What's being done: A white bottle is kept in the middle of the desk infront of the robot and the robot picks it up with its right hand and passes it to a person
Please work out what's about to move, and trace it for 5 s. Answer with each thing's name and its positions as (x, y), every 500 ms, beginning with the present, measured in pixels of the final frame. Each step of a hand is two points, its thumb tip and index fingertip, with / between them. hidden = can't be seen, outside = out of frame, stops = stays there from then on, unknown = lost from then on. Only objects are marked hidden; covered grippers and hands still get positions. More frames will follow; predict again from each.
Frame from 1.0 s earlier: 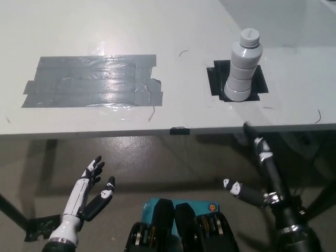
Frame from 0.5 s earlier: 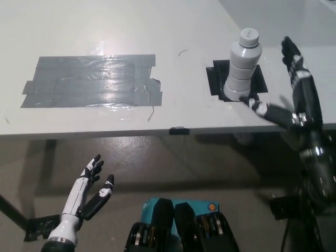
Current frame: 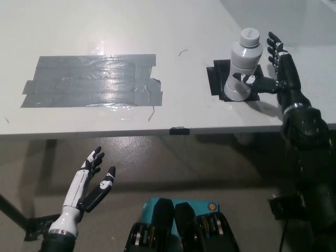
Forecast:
white plastic bottle: (243, 66) (242, 62) (238, 58) (224, 51) (198, 55) (181, 39) hidden hidden hidden hidden hidden
left robot hand: (113, 167)/(100, 147) (113, 163)/(100, 142) (113, 158)/(100, 138) (111, 157)/(99, 136) (109, 159)/(98, 137) (108, 160)/(97, 138) (106, 161)/(97, 138) (106, 161)/(98, 139) (107, 160)/(98, 137) (106, 162)/(98, 141) (105, 168)/(96, 154)
right robot hand: (234, 76)/(270, 33) (224, 75)/(246, 55) (222, 69)/(237, 54) (209, 63)/(222, 50) (185, 65)/(196, 51) (170, 63)/(186, 37) (165, 51)/(186, 8) (191, 74)/(214, 25) (218, 115)/(253, 64) (226, 152)/(246, 104) (217, 165)/(240, 114)
human hand: outside outside outside outside (194, 26)/(173, 29) (186, 11)/(165, 14) outside outside outside outside outside

